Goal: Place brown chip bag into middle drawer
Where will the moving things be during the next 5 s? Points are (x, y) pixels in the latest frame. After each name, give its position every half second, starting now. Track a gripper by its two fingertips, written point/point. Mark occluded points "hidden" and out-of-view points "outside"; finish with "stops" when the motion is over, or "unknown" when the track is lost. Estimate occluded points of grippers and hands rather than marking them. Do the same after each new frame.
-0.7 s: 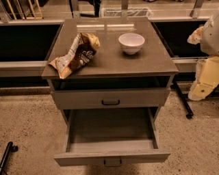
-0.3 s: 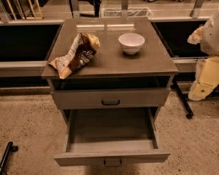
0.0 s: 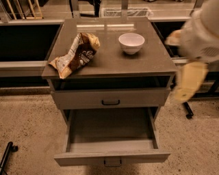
brown chip bag: (76, 56) (76, 56) (76, 56) (76, 56) (76, 56) (76, 56) (76, 56) (80, 59) (92, 65) (104, 80) (111, 95)
robot gripper with yellow fingers: (177, 102)/(166, 42) (148, 118)/(122, 57) (130, 109)/(98, 53) (116, 86)/(81, 39) (105, 73)/(70, 36) (96, 67)/(64, 41) (84, 66)/(64, 50) (79, 66)/(68, 57) (89, 69)/(81, 62) (96, 83)/(89, 74) (99, 95)/(94, 85)

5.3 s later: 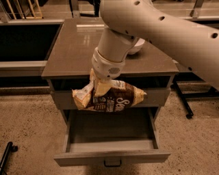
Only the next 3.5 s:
brown chip bag: (108, 96) (104, 111) (102, 124) (103, 126) (106, 133) (107, 139) (105, 140) (103, 141)
robot gripper with yellow fingers: (98, 96)/(92, 85) (95, 109)/(92, 99) (94, 121)/(92, 113) (95, 123)/(93, 115) (98, 129)/(97, 122) (101, 137)/(99, 127) (101, 140)/(100, 124) (101, 144)/(101, 121)

